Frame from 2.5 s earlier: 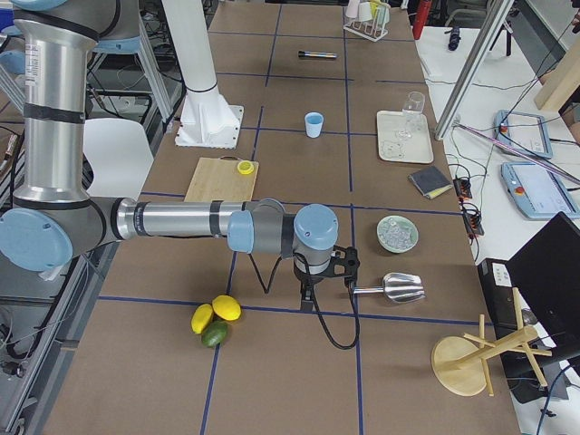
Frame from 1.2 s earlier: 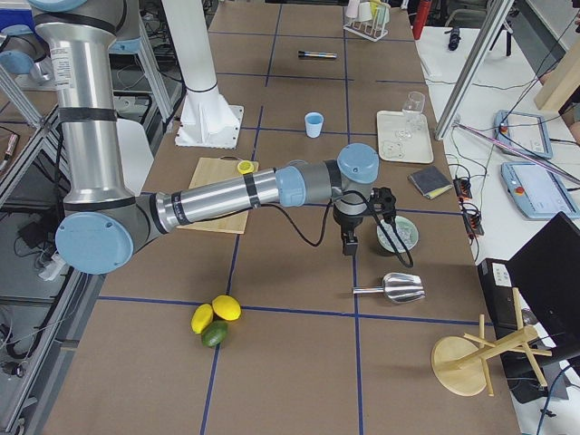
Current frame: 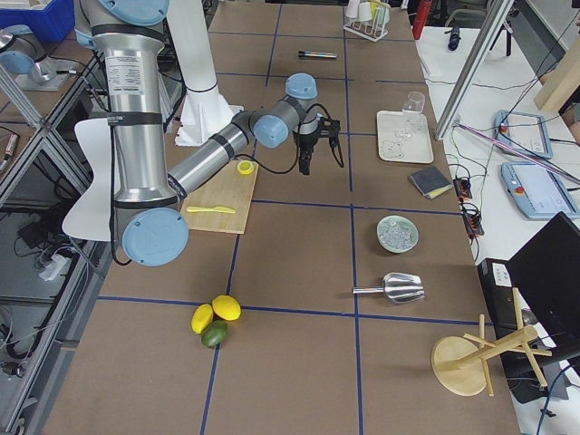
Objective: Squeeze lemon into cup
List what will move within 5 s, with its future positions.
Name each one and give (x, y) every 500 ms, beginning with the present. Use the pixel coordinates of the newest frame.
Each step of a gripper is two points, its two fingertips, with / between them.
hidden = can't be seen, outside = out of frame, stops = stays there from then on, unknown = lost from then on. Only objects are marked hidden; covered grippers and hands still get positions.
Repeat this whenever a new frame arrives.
lemon slice: (245, 166) (245, 166) (245, 166) (245, 166) (245, 166) (245, 166) (245, 166) (245, 166) (247, 165) (249, 163) (252, 157)
robot's right gripper: (303, 149)/(299, 169) (271, 138)/(265, 155) (250, 146)/(245, 163) (250, 156)/(245, 173) (249, 161)/(244, 178) (248, 159)/(243, 176) (246, 160)/(242, 176) (246, 163)/(243, 175) (247, 162)/(244, 173) (248, 160)/(245, 171) (249, 158)/(246, 168)

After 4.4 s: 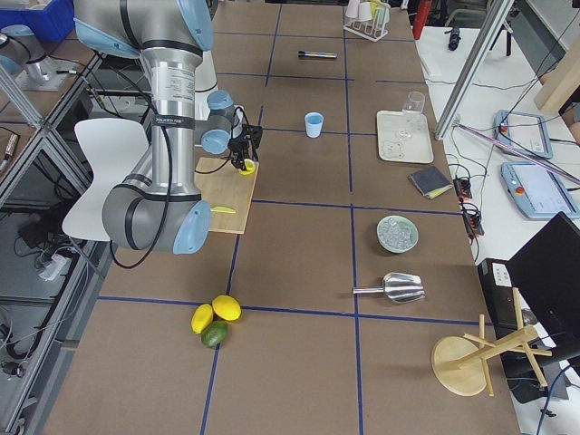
lemon slice: (248, 164) (252, 158) (256, 152) (269, 141) (293, 126) (316, 111) (317, 112) (318, 113) hidden hidden hidden
robot's right gripper: (247, 161)/(245, 171) (249, 159)/(246, 169) (251, 151)/(248, 161) (270, 131)/(267, 140) (297, 116)/(294, 125) (314, 108)/(312, 117) (318, 108)/(316, 117) (316, 110)/(313, 119) (316, 110)/(313, 120) (321, 103)/(316, 118) (334, 116)/(332, 132)

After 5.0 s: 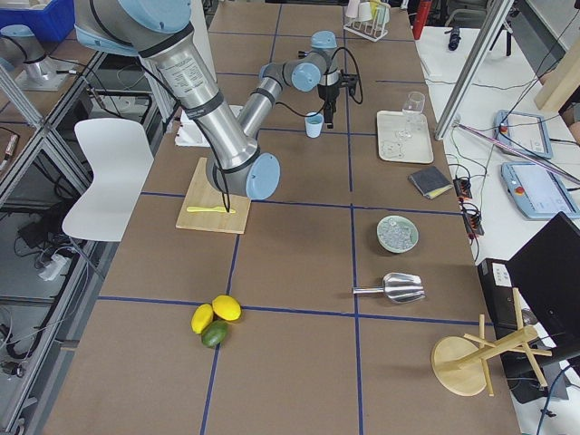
robot's left gripper: outside (342, 2)/(338, 9) (340, 12)/(336, 20) (334, 23)/(330, 31) (331, 33)/(329, 41) (328, 42)/(327, 51) (325, 49)/(323, 58) (324, 51)/(322, 59) (323, 52)/(322, 60) stops
robot's right gripper: (334, 116)/(332, 131) (350, 142)/(352, 160) (356, 193)/(364, 217) (353, 221)/(360, 247) (355, 234)/(363, 262) (351, 243)/(359, 272) stops

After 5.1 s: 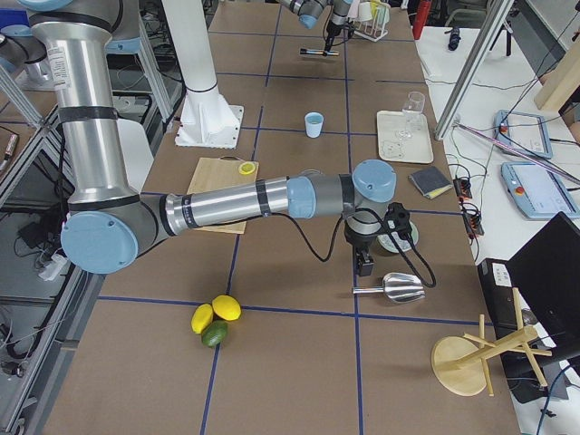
steel muddler with black tip: (319, 52) (334, 35) (349, 19) (354, 13) (350, 22) (342, 38) (334, 50) (326, 58) (318, 65) (316, 71) (317, 77)
robot's left gripper: (325, 54)/(324, 57) (338, 37)/(337, 40) (360, 15)/(358, 18) (366, 5)/(364, 8) (360, 22)/(357, 25) (346, 42)/(344, 45) (342, 44)/(340, 46) (330, 50)/(328, 52) (321, 60)/(320, 63) (320, 69)/(319, 72) (321, 73)/(319, 77)
robot's right gripper: (350, 242)/(359, 272) (348, 246)/(356, 276) (330, 266)/(334, 297) (324, 276)/(325, 309) (320, 277)/(321, 311) stops

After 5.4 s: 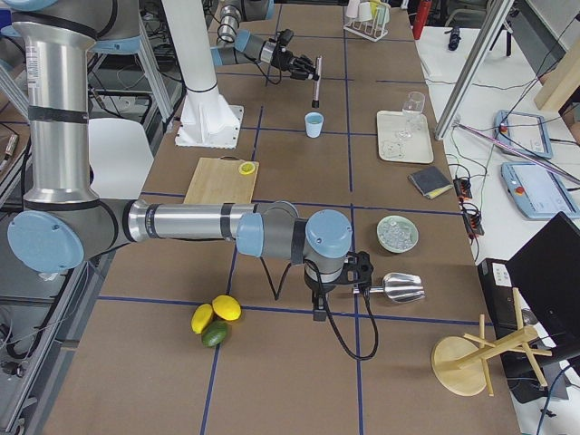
steel muddler with black tip: (317, 82) (318, 86) (318, 91) (318, 97) (318, 102) (318, 106) (317, 107) (319, 103) (325, 90) (331, 76) (332, 65)
robot's left gripper: (322, 76)/(320, 79) (322, 81)/(320, 84) (323, 84)/(322, 88) (323, 89)/(322, 93) (322, 96)/(320, 100) (322, 99)/(320, 103) (322, 100)/(320, 105) (324, 97)/(322, 100) (326, 82)/(323, 86) (336, 67)/(333, 70) (342, 58)/(339, 61)

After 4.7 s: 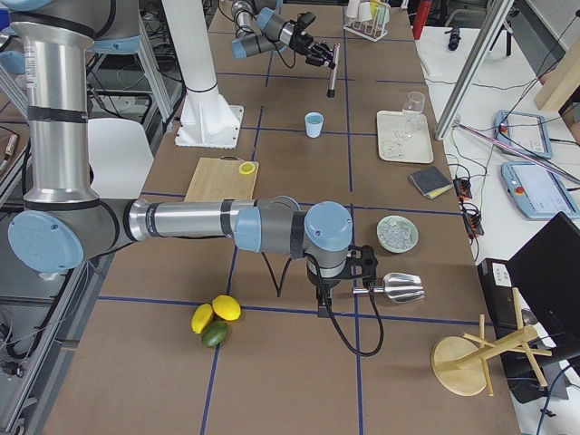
steel muddler with black tip: (333, 71) (330, 61) (324, 54) (316, 48) (315, 46) (315, 46) (315, 49) (316, 55) (316, 59) stops
robot's left gripper: (342, 62)/(339, 66) (338, 56)/(334, 59) (331, 49)/(327, 53) (321, 47)/(317, 50) (320, 45)/(318, 49) (322, 47)/(321, 51) (320, 50)/(320, 54) (321, 56)/(321, 60) (322, 57)/(321, 62) (326, 50)/(324, 63) (342, 30)/(340, 42)
robot's right gripper: (323, 274)/(323, 308) (321, 274)/(321, 308) (317, 276)/(317, 311) (320, 273)/(320, 307) (323, 263)/(325, 296) (325, 255)/(329, 287) (325, 253)/(329, 286) (327, 251)/(331, 283) (327, 249)/(332, 282) (327, 249)/(332, 282) (323, 257)/(326, 290)

